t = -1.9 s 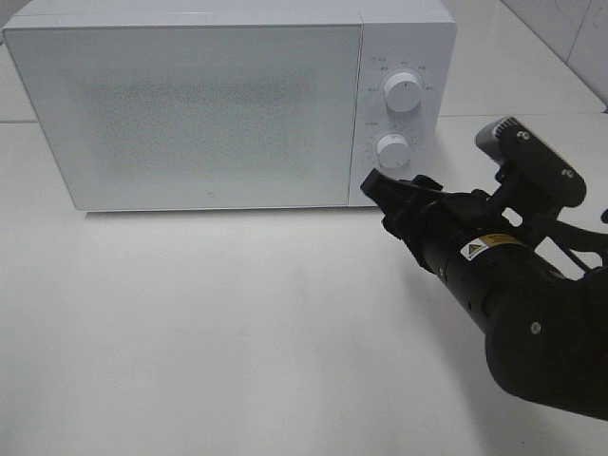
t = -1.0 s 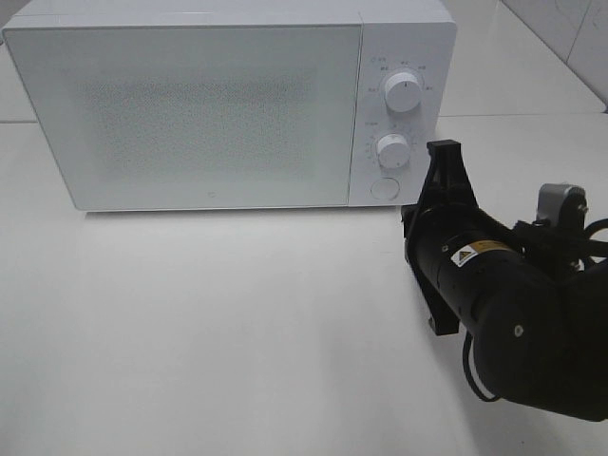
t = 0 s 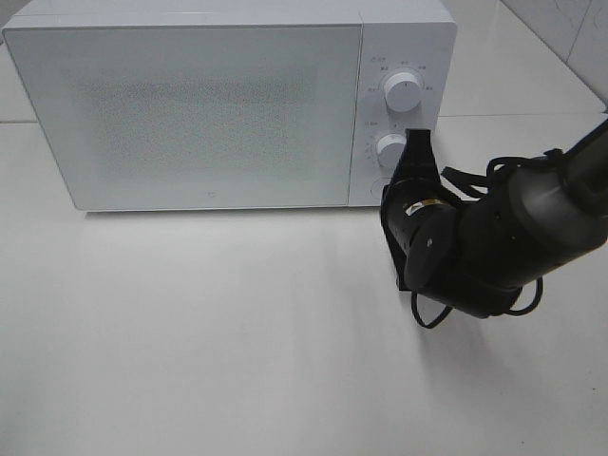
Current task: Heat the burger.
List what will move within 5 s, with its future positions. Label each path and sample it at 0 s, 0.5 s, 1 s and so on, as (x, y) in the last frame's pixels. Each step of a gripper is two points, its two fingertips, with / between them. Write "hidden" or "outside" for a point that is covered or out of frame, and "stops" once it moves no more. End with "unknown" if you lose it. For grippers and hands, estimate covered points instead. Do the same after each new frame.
white microwave door: (194, 117) (194, 117) (194, 117) (194, 117) (187, 127) (171, 151) (155, 176) (97, 215) (62, 235) (57, 237) (57, 237)
right gripper: (389, 190)/(389, 199) (388, 188)/(388, 196) (386, 186)/(386, 194) (384, 184)/(384, 192) (383, 183)/(383, 191) (383, 183)/(383, 191) (382, 183)/(382, 191) (383, 184)/(383, 192) (379, 197)/(381, 206) (357, 215)/(360, 223) (333, 254)/(339, 264)

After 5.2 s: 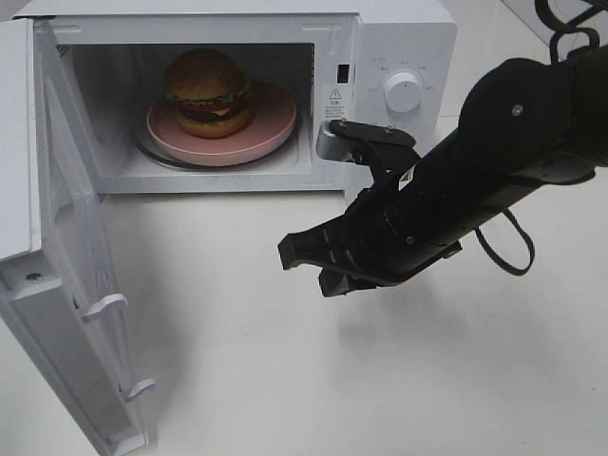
right gripper: (323, 279)/(330, 291) (372, 242)/(374, 269) (368, 220)/(373, 258) (357, 200)/(365, 249) (322, 179)/(331, 229) (274, 158)/(285, 203) (248, 151)/(258, 191) (243, 149)/(251, 184) (240, 148)/(247, 177) (241, 152)/(246, 175) (245, 159)/(248, 175)

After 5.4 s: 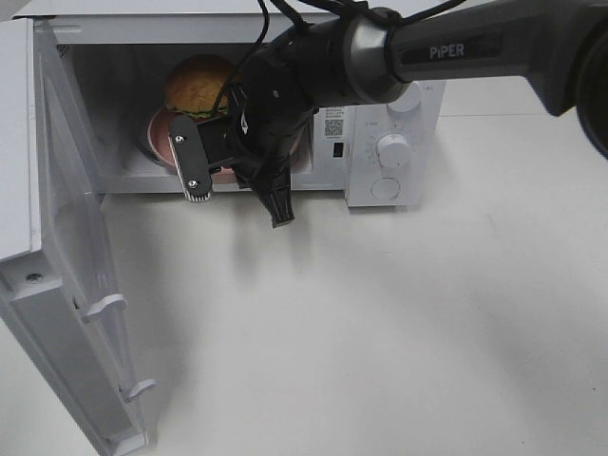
pink plate: (226, 137) (235, 149) (244, 160) (254, 172) (313, 189) (372, 206) (457, 213) (566, 206) (606, 203) hidden hidden
burger: (209, 101) (216, 113) (224, 125) (231, 137) (289, 146) (348, 156) (433, 156) (551, 151) (606, 155) hidden hidden
right gripper: (247, 163)/(250, 176) (262, 175)/(264, 188) (276, 186)/(279, 200) (291, 198)/(294, 212) (368, 217)/(371, 233) (446, 237)/(449, 254) (537, 246)/(539, 263) (606, 237)/(606, 254) (606, 241)/(606, 258) (606, 278)/(606, 293) (599, 302)/(596, 318)

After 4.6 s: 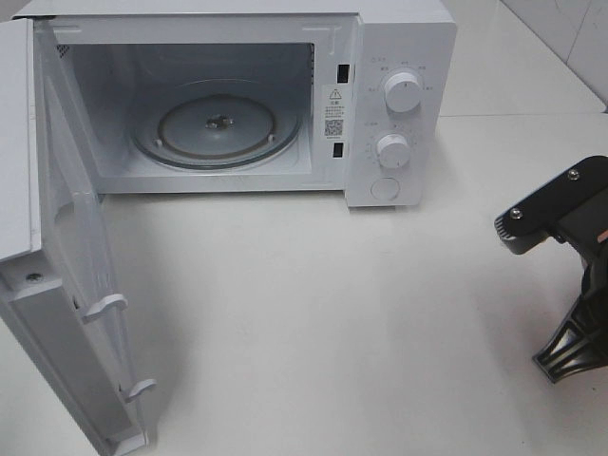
right gripper: (606, 285)/(606, 300) (597, 306)/(593, 323) (587, 326)/(580, 344) (584, 332)/(567, 363) (586, 325)/(558, 373) outside outside outside outside outside outside

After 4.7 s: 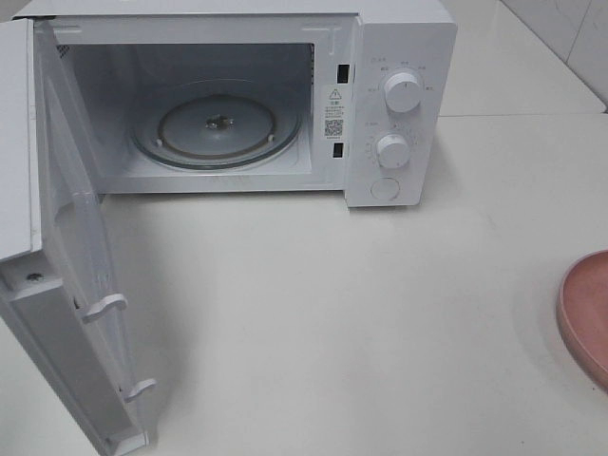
white microwave door: (57, 237) (57, 237) (57, 237) (57, 237) (57, 237) (57, 237) (57, 237) (57, 237) (57, 237) (57, 237) (102, 214)

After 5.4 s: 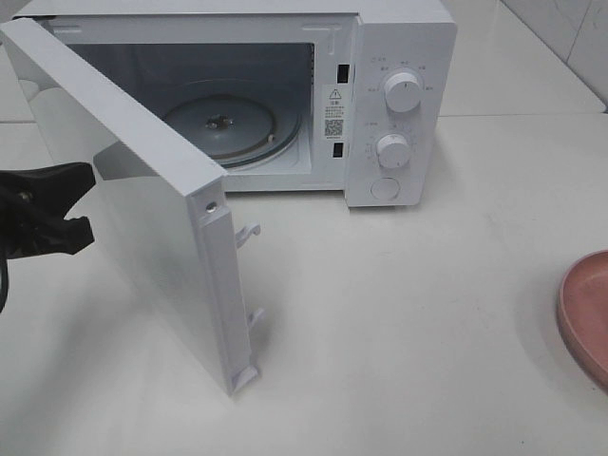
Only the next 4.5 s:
white microwave door: (139, 195) (177, 162) (189, 137) (191, 124) (193, 119) stops
left gripper: (88, 169)/(93, 178) (161, 148)/(166, 157) (225, 123)/(232, 130) (272, 96)/(279, 102) (301, 91)/(309, 96) (327, 91)/(335, 95) (349, 158)/(359, 164) (350, 322)/(360, 331) (254, 304)/(265, 303) (79, 197)/(91, 193)

